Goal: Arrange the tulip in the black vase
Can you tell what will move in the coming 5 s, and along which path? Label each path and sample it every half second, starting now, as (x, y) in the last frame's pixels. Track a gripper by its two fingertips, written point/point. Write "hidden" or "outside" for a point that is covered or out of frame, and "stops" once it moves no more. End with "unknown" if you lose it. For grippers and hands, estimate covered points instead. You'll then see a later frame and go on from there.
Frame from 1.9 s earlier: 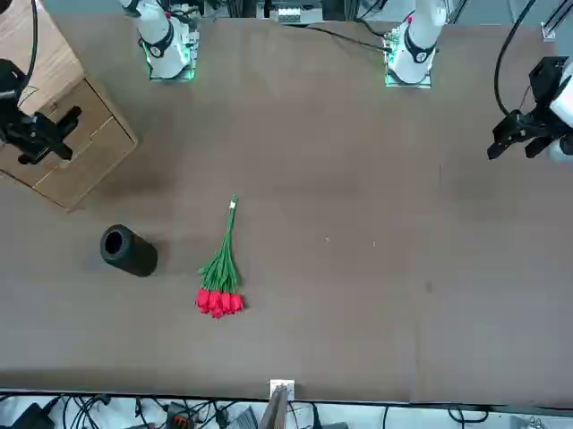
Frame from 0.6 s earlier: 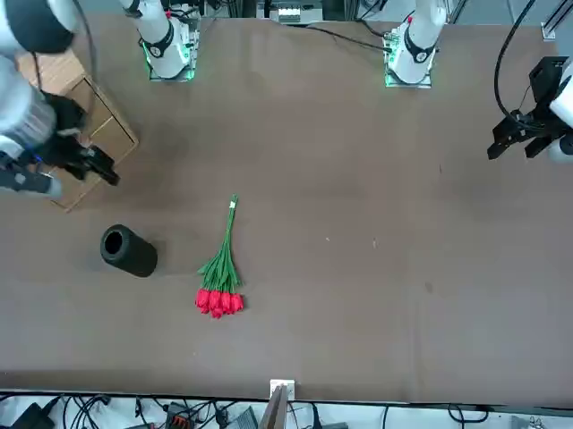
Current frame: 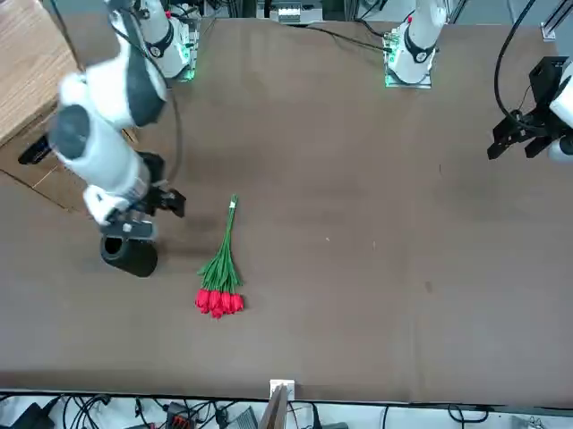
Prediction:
red tulip bouquet: (222, 267) (222, 267) (222, 267) (222, 267) (222, 267) (222, 267) (218, 268) (212, 269) (197, 270) (164, 273) (120, 268)
left gripper: (153, 213)/(182, 215) (190, 218)/(215, 221) (209, 225)/(232, 227) (214, 232)/(236, 234) (216, 239)/(238, 242) (220, 245)/(235, 247) (218, 247)/(229, 249) (213, 247)/(223, 249) (201, 248)/(209, 250) (175, 248)/(183, 252) (135, 244)/(142, 250)

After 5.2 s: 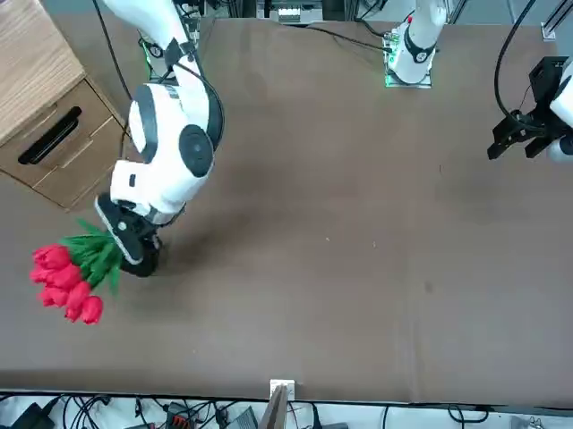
red tulip bouquet: (96, 262) (50, 243) (29, 231) (27, 225) (36, 223) (48, 223) (53, 223) (55, 223) (64, 226) stops
left gripper: (113, 240)/(118, 247) (81, 229)/(83, 238) (59, 222)/(60, 231) (56, 220)/(56, 230) (64, 222)/(64, 232) (75, 224)/(74, 234) (79, 224)/(79, 234) (81, 224)/(81, 234) (90, 225)/(90, 235) (93, 223)/(91, 238) (92, 213)/(88, 246)

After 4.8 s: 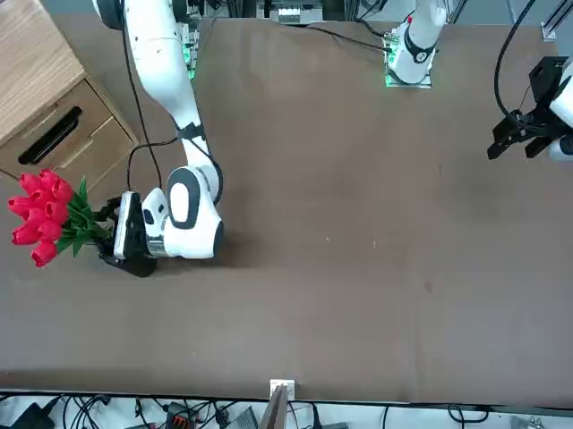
red tulip bouquet: (67, 226) (68, 228) (81, 240) (89, 239) (93, 239) stops
left gripper: (93, 215)/(90, 244) (91, 211)/(87, 248) (94, 213)/(90, 252) (97, 213)/(93, 253) (106, 218)/(111, 255) (121, 228)/(143, 257) (124, 235)/(158, 257) (88, 234)/(126, 248) (63, 225)/(103, 233) (48, 207)/(90, 214) (38, 185)/(79, 189)

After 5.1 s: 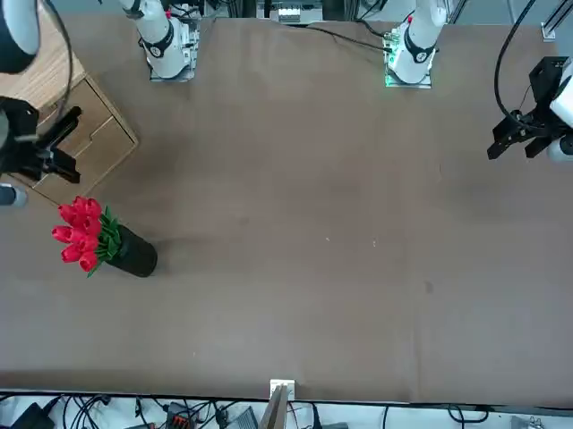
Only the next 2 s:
left gripper: (37, 179)/(77, 181) (36, 166)/(77, 165) (37, 157)/(77, 154) (34, 145)/(72, 143) (30, 141)/(69, 138)

